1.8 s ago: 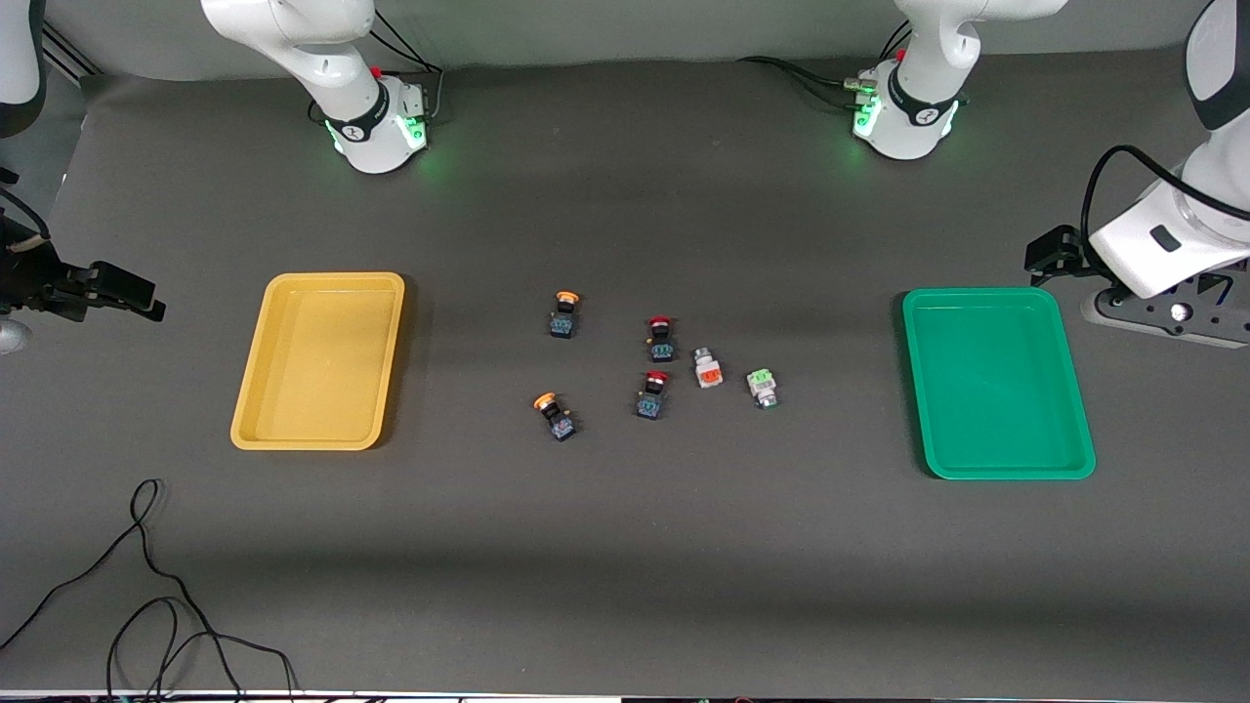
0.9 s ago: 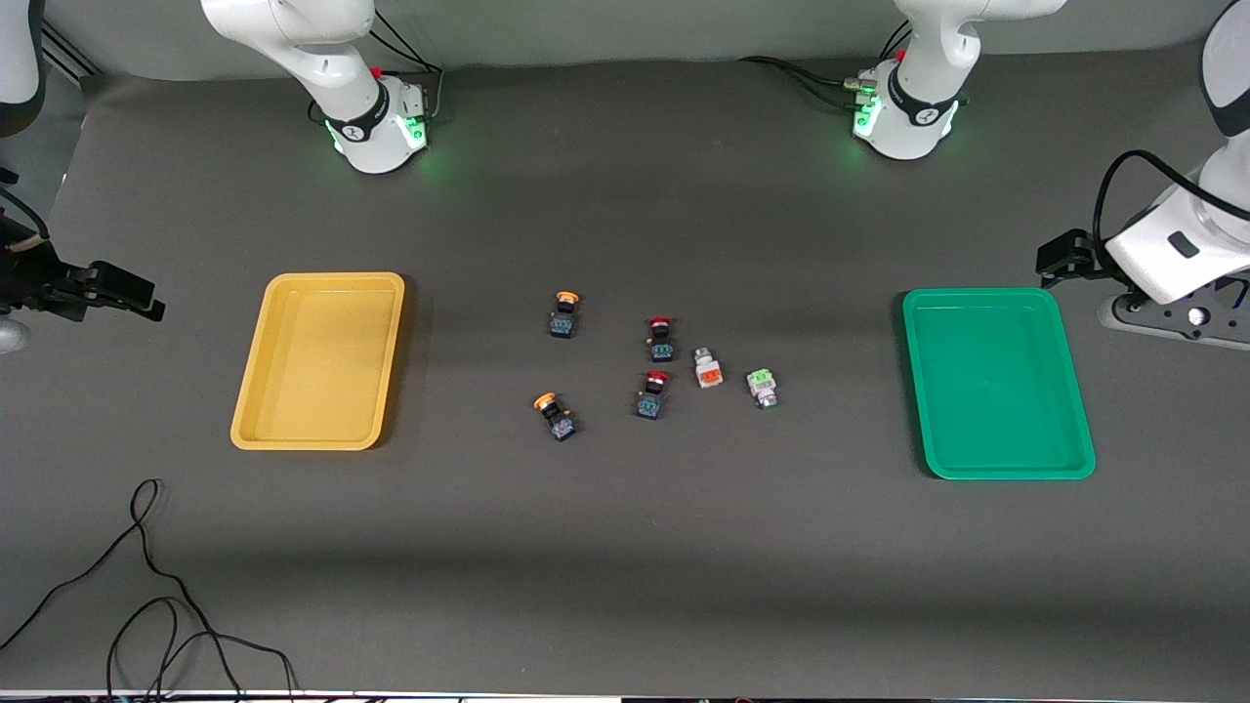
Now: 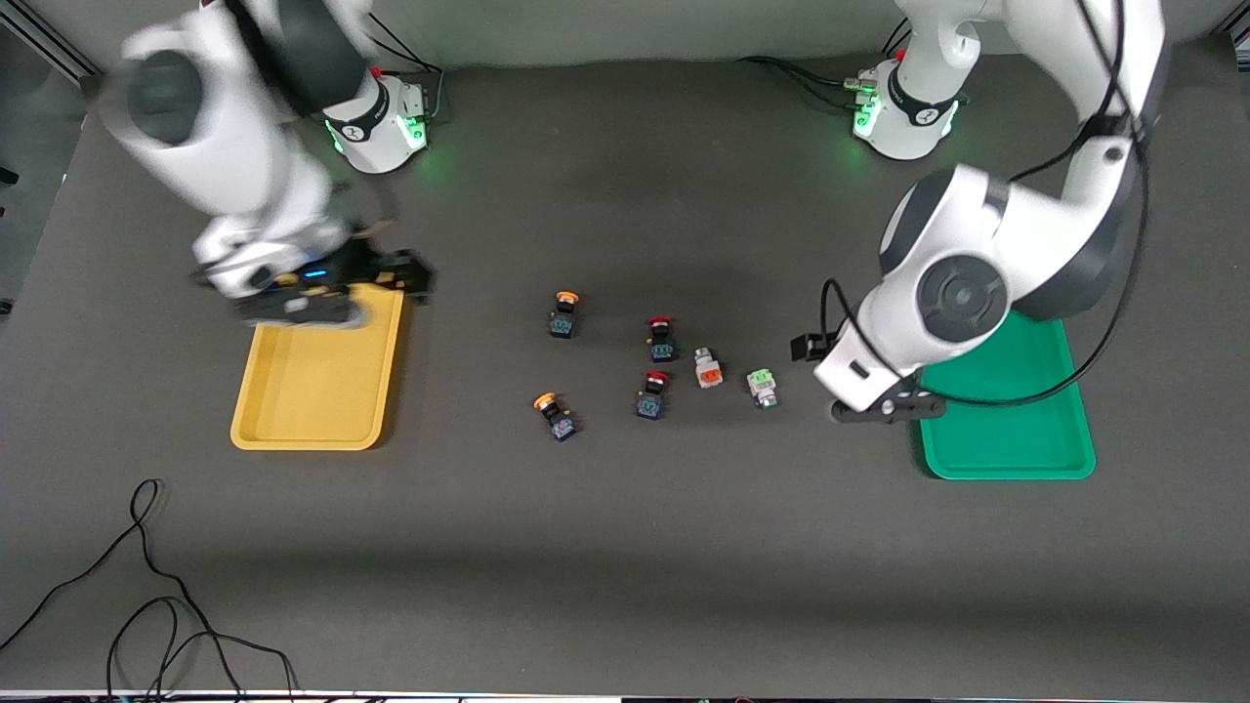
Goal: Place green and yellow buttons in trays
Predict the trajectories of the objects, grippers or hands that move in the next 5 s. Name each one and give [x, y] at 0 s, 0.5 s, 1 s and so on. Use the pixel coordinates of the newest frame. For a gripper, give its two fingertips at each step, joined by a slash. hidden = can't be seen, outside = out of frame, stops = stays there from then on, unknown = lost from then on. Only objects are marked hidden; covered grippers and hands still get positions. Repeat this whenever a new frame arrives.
yellow-capped black button: [564, 314] [564, 314] [564, 314] hidden hidden hidden [475, 297] [375, 318] [246, 346] [260, 355] [287, 364]
white and green button: [762, 387] [762, 387] [762, 387] hidden hidden hidden hidden hidden [1039, 391] [1031, 389] [1021, 388]
robot's left gripper: [809, 355]/[874, 351] [765, 372]/[820, 365] [746, 377]/[796, 368] [734, 379]/[781, 371] [745, 379]/[766, 374] [753, 379]/[774, 374] [819, 350]/[847, 343] [977, 359]/[1008, 357] [1020, 369]/[1049, 371] [1017, 373]/[1042, 376] [998, 374]/[1022, 376]
robot's right gripper: [355, 296]/[422, 299] [517, 235]/[578, 241] [523, 278]/[577, 283] [533, 320]/[580, 325] [547, 326]/[575, 329] [551, 324]/[572, 326] [489, 311]/[515, 314] [319, 356]/[346, 355] [222, 369]/[248, 365] [274, 371]/[296, 368] [281, 381]/[310, 376]

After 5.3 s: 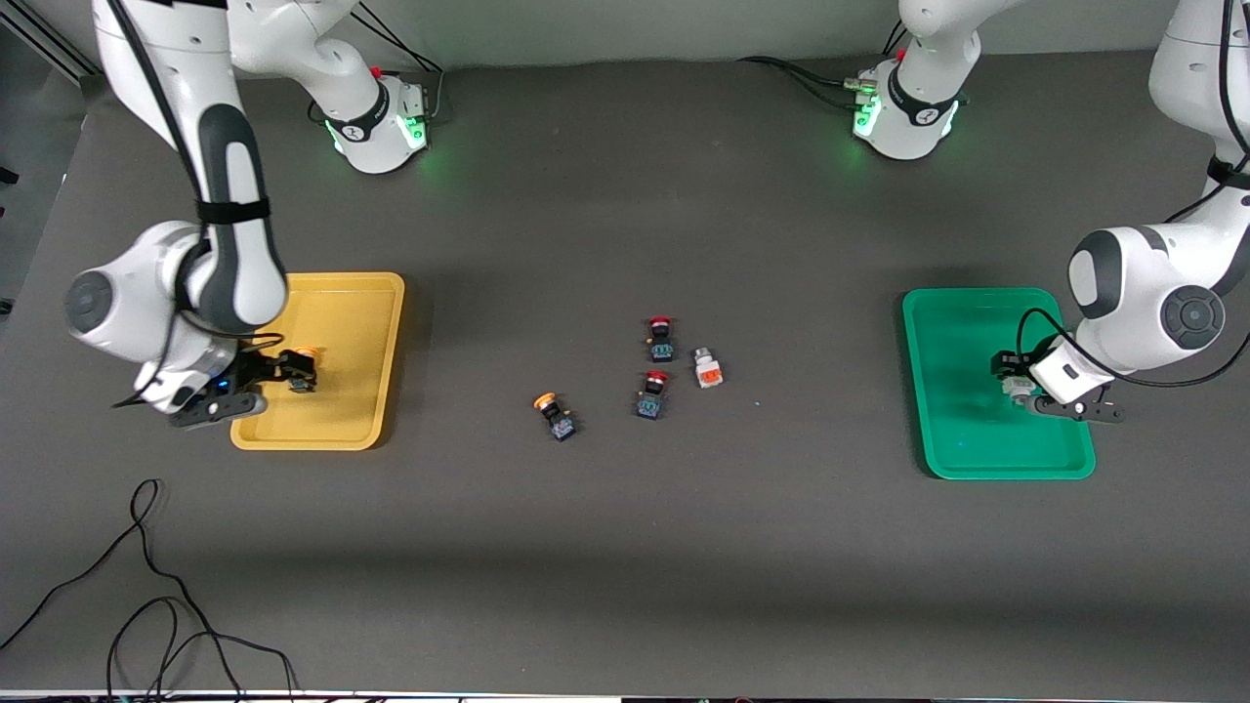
yellow-capped black button: [555, 414] [555, 414] [555, 414] hidden hidden hidden hidden [520, 377] [448, 378] [335, 379] [323, 376]
white and orange button: [707, 367] [707, 367] [707, 367] [707, 367] [707, 367] [707, 367] hidden hidden hidden hidden [988, 342]
robot's left gripper: [1000, 375]/[1024, 378] [994, 373]/[1045, 379] [1019, 355]/[1081, 364] [950, 337]/[1020, 338] [765, 355]/[825, 347] [709, 370]/[761, 359] [688, 375]/[737, 364] [694, 379]/[729, 371] [704, 382]/[725, 377] [763, 377]/[787, 370] [905, 358]/[937, 354]
robot's right gripper: [262, 391]/[310, 380] [219, 407]/[280, 390] [351, 425]/[408, 396] [495, 416]/[548, 392] [510, 433]/[561, 411] [530, 438]/[570, 419] [542, 435]/[563, 426] [530, 413]/[553, 406] [411, 406]/[438, 402] [281, 390]/[306, 388] [308, 386]/[330, 385]

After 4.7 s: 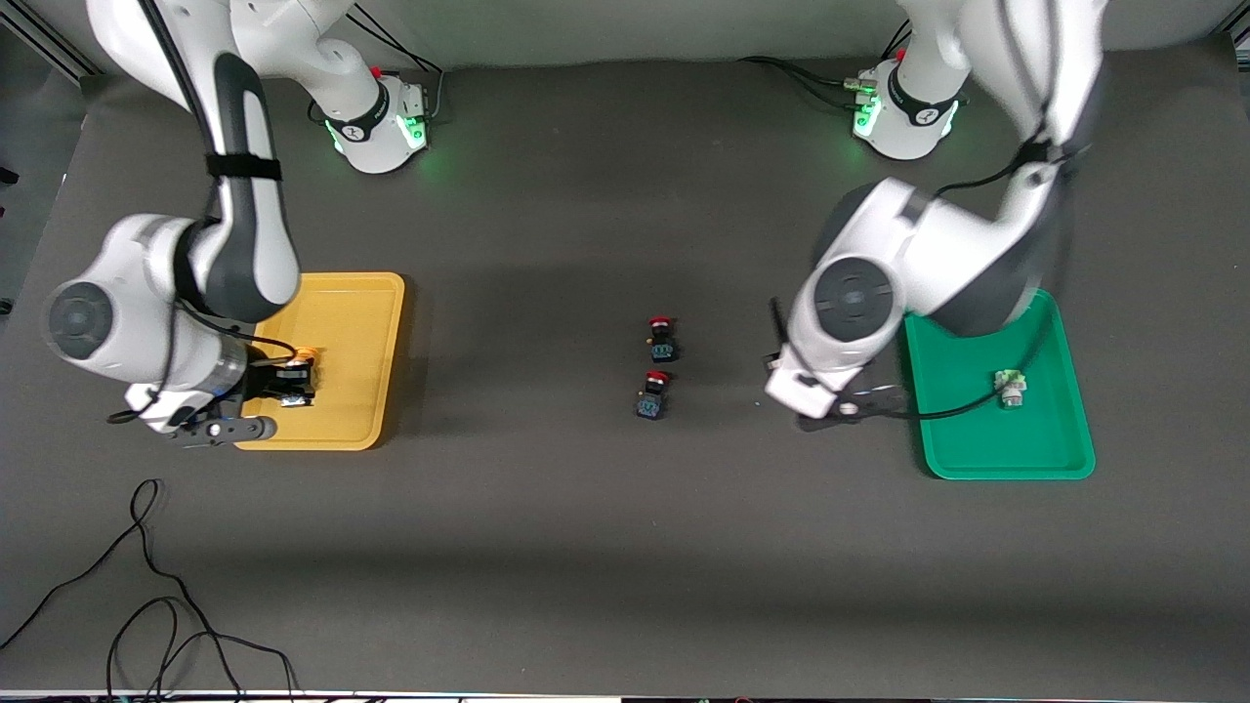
yellow-capped black button: [295, 379] [338, 375] [348, 379] stops
white and orange button: hidden [989, 342] [1040, 375] [976, 378] [957, 375] stops
robot's left gripper: [804, 367]/[831, 359] [973, 366]/[1006, 365] [1021, 390]/[1051, 393] [960, 386]/[985, 389] [944, 377]/[970, 380] [946, 375]/[1000, 380] [1005, 308]/[1076, 311] [1063, 257]/[1152, 263] [1051, 263]/[1138, 273] [1050, 259]/[1138, 268] [1037, 261]/[1124, 273]
robot's right gripper: [285, 394]/[309, 391] [327, 385]/[348, 383] [324, 392]/[365, 386] [267, 388]/[325, 377] [224, 361]/[291, 345] [185, 348]/[257, 334] [154, 333]/[224, 321] [124, 314]/[193, 305] [113, 308]/[185, 301] [105, 309]/[178, 303] [103, 309]/[176, 304]

